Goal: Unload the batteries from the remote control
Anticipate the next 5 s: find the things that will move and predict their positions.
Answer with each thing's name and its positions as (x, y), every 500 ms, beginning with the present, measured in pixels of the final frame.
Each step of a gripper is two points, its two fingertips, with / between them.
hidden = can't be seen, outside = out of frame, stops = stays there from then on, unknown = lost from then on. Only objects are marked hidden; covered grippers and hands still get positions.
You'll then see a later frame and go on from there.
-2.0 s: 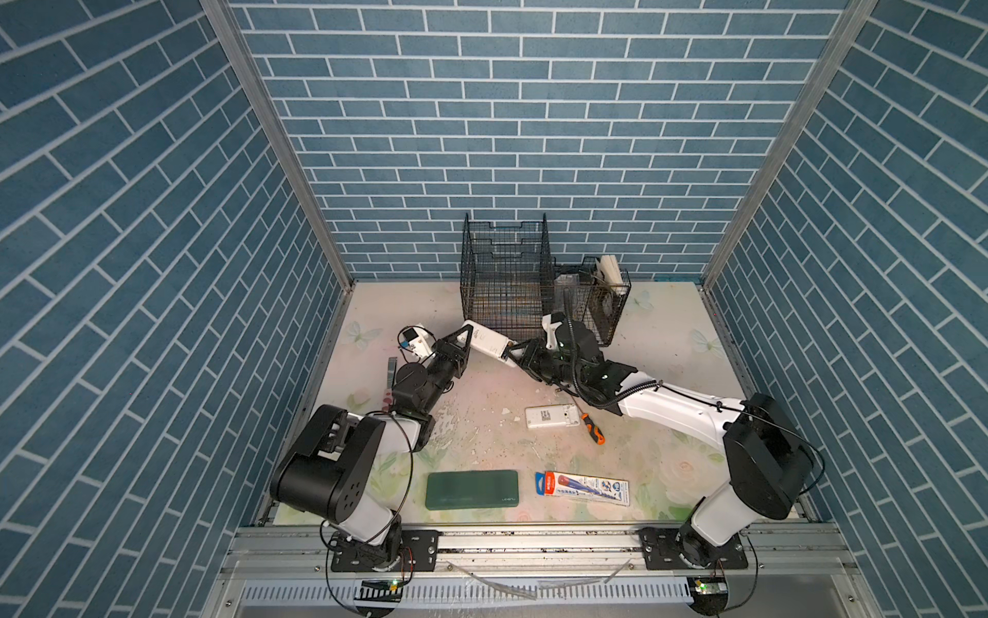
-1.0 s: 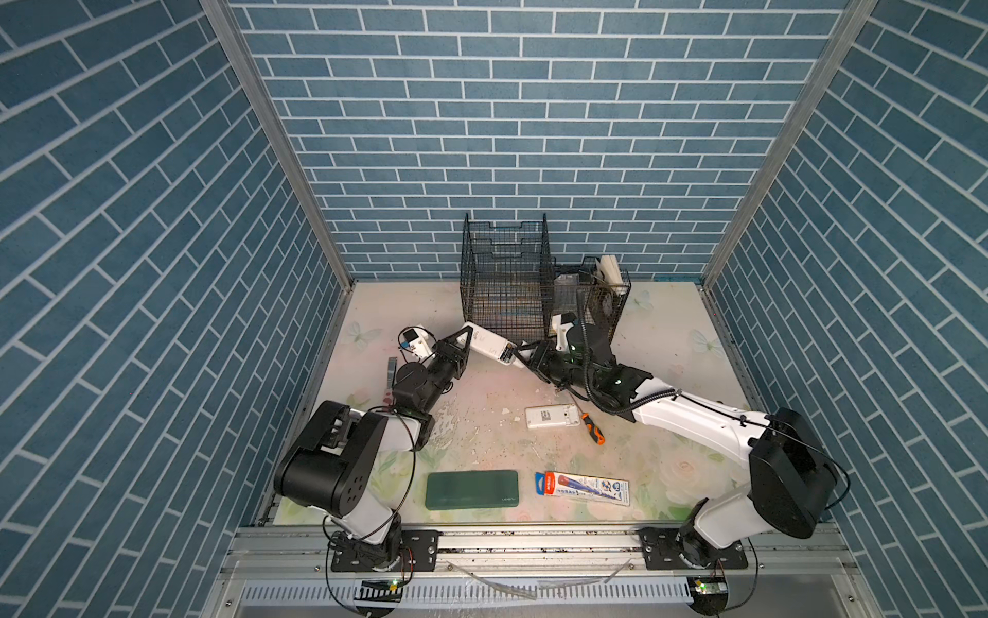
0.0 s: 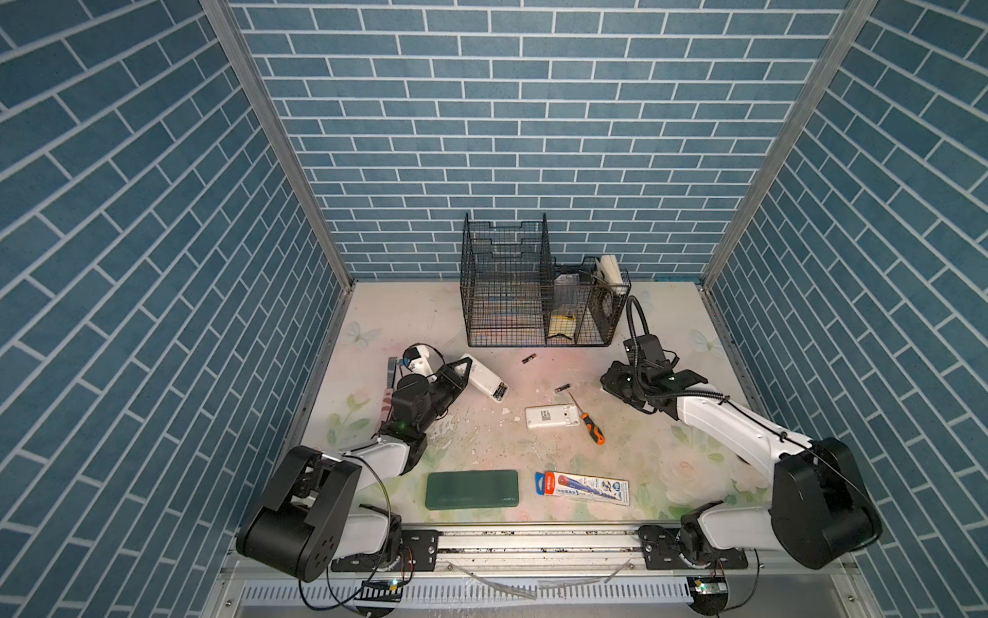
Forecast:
white remote control: (483, 377) (483, 397) (483, 401) (484, 405) (485, 409) (486, 413) stops
small white battery cover: (605, 388) (610, 402) (607, 399) (605, 397) (603, 396) (602, 396) (602, 394) (602, 392) (616, 388) (633, 385) (641, 383)
robot's left gripper: (468, 363)/(470, 360) (469, 382)/(472, 379) (470, 387)/(473, 384) (470, 389)/(473, 386) (470, 391)/(473, 388) (465, 406)/(473, 400) (462, 410)/(472, 402) (456, 422)/(467, 415) (461, 400)/(472, 393) (458, 388)/(469, 381) (456, 385)/(466, 378)
robot's right gripper: (603, 380)/(612, 385) (607, 394)/(616, 399) (604, 390)/(612, 394) (602, 387)/(610, 392) (600, 386)/(610, 391) (599, 385)/(611, 391) (601, 389)/(615, 395) (606, 384)/(620, 391) (568, 393)/(568, 393) (520, 428)/(520, 428) (510, 441)/(510, 441)

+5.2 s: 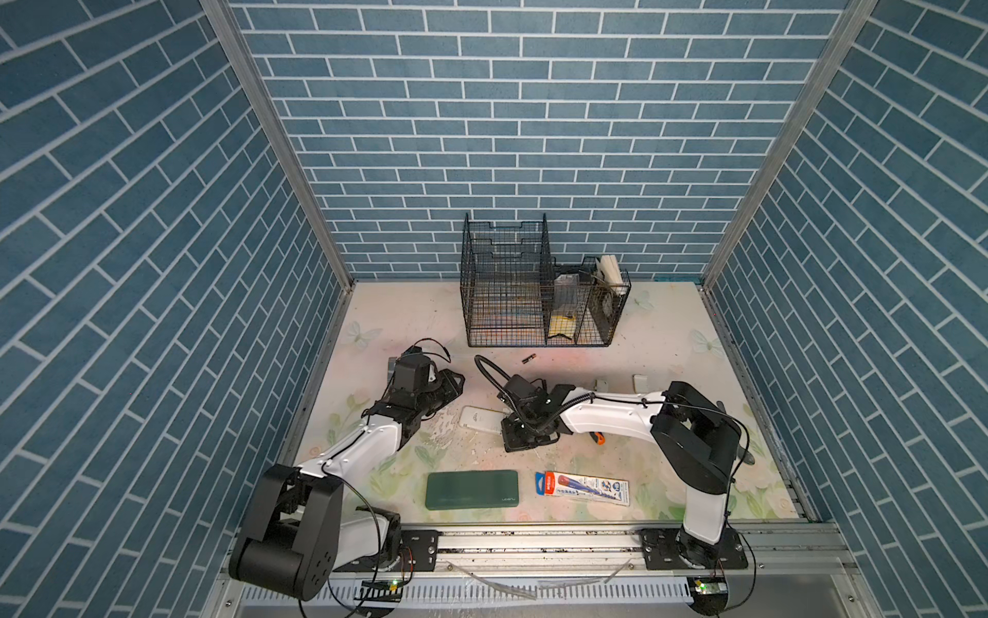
orange and black screwdriver: (588, 420) (588, 420) (588, 420) (588, 420) (588, 420) (588, 420) (590, 416) (587, 408) (545, 387) (538, 380) (532, 374)
robot's left gripper: (454, 385)/(464, 378) (450, 384)/(460, 376) (450, 386)/(459, 378) (449, 384)/(459, 376) (450, 386)/(460, 378) (451, 387)/(461, 380) (452, 388)/(461, 381) (467, 387)/(478, 380) (503, 379)/(514, 372) (515, 371)/(525, 364) (525, 370)/(534, 364)
robot's right gripper: (509, 445)/(509, 445) (509, 436)/(509, 436) (509, 417)/(509, 417) (543, 399)/(555, 398) (586, 425)/(602, 425) (587, 437)/(603, 436) (592, 434)/(600, 434) (588, 428)/(597, 427) (547, 407)/(554, 402) (542, 403)/(550, 398) (534, 394)/(542, 389)

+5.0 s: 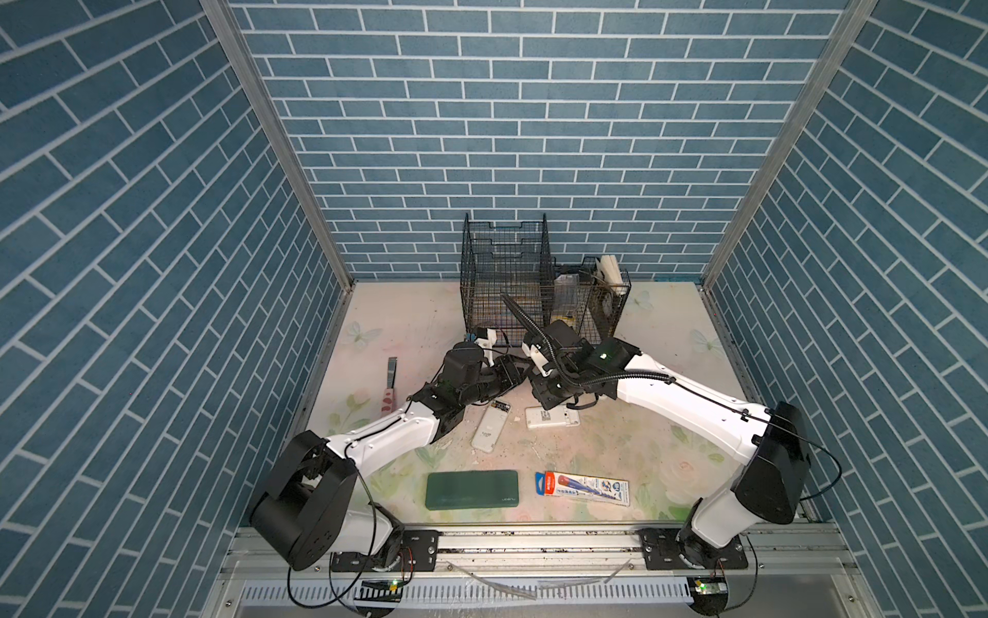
orange and black screwdriver: (533, 374) (529, 371) (523, 366) (526, 359) (529, 355) (529, 353) (533, 353) (538, 354) (549, 370) (549, 384) (541, 395)
robot's left gripper: (525, 370)/(534, 364) (532, 364)/(535, 362) (519, 352)/(521, 350) (519, 337)/(521, 334) (521, 332)/(522, 330) (521, 331)/(523, 329) (522, 330)/(523, 328) (514, 339)/(518, 332) (483, 341)/(490, 333) (473, 387)/(487, 377) (468, 411)/(484, 401)
robot's right gripper: (535, 394)/(543, 389) (532, 392)/(540, 387) (535, 385)/(550, 381) (532, 366)/(543, 368) (519, 357)/(527, 359) (519, 349)/(525, 351) (520, 345)/(523, 346) (526, 349)/(530, 350) (548, 372)/(552, 372) (548, 386)/(552, 384) (541, 398)/(545, 395)

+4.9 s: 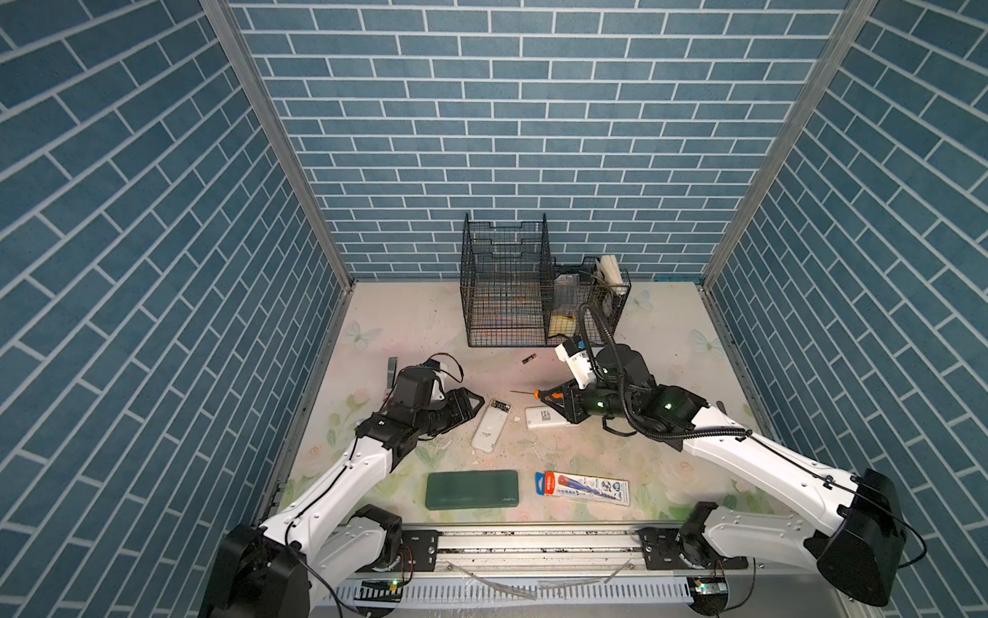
orange and black screwdriver: (543, 396) (530, 389) (512, 364) (505, 359) (505, 357) (508, 352) (509, 348) (509, 348) (510, 349) (520, 353) (536, 358)
robot's left gripper: (467, 410)/(484, 401) (479, 391)/(488, 376) (495, 366)/(500, 350) (503, 352)/(506, 341) (504, 344)/(506, 339) (504, 335)/(505, 330) (499, 328)/(501, 324) (498, 327)/(500, 324) (501, 329)/(503, 325) (484, 329)/(488, 325) (468, 355)/(476, 346)
robot's right gripper: (542, 397)/(546, 395) (527, 391)/(532, 389) (509, 365)/(515, 362) (502, 360)/(507, 358) (499, 357)/(504, 355) (504, 355)/(519, 351) (520, 345)/(529, 351) (505, 342)/(512, 348) (501, 342)/(504, 345) (515, 342)/(518, 345) (536, 355)/(540, 357)

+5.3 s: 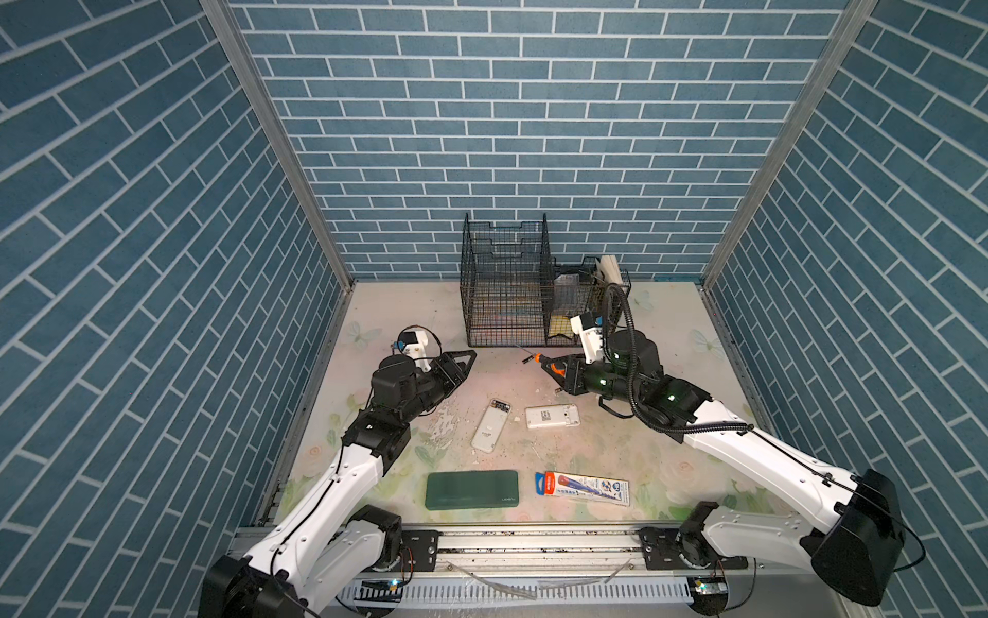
orange and black screwdriver: (545, 362) (533, 377) (520, 379) (503, 373) (493, 369) (492, 363) (494, 355) stops
robot's left gripper: (466, 363)/(475, 353) (470, 367)/(479, 356) (472, 363)/(480, 351) (484, 363)/(490, 351) (493, 347)/(495, 343) (492, 341)/(493, 337) (490, 329)/(491, 326) stops
robot's right gripper: (543, 365)/(548, 364) (534, 386)/(539, 383) (522, 386)/(527, 383) (495, 372)/(500, 369) (485, 370)/(491, 367) (486, 364)/(498, 360) (504, 349)/(512, 354) (495, 346)/(499, 352) (486, 339)/(490, 345) stops

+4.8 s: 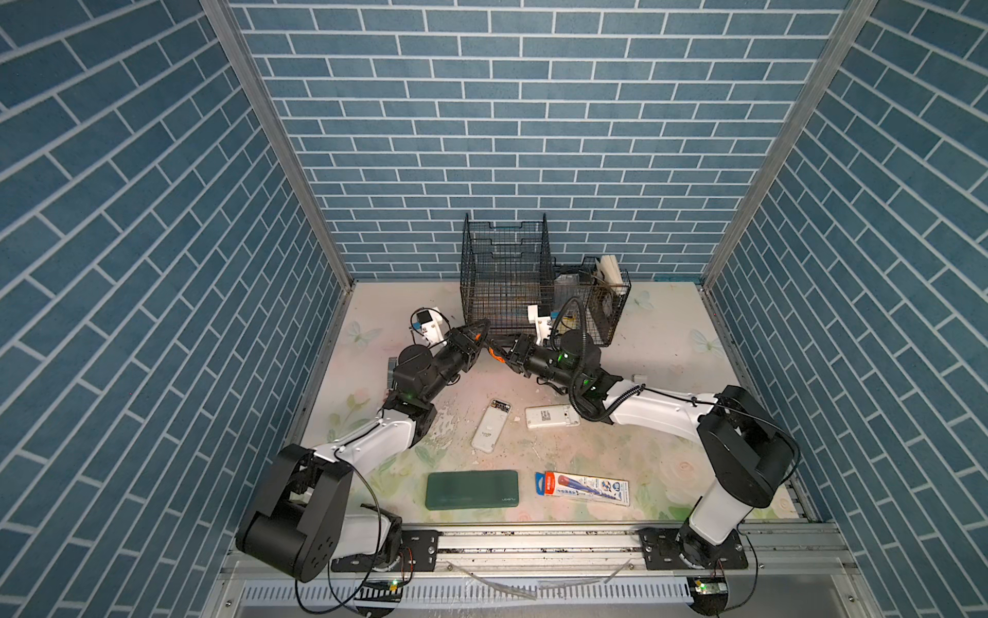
orange and black screwdriver: (492, 351) (509, 359) (533, 379) (545, 406) (546, 412) (541, 414) (538, 412) stops
robot's left gripper: (488, 324)/(489, 321) (481, 339)/(487, 330) (465, 388)/(479, 376) (470, 421)/(490, 414) (481, 424)/(504, 427) (474, 434)/(497, 440) (479, 429)/(498, 436) stops
robot's right gripper: (486, 340)/(488, 343) (506, 340)/(509, 343) (538, 381)/(544, 382) (546, 401)/(553, 403) (548, 408)/(555, 410) (544, 409)/(551, 412) (537, 405)/(545, 408) stops

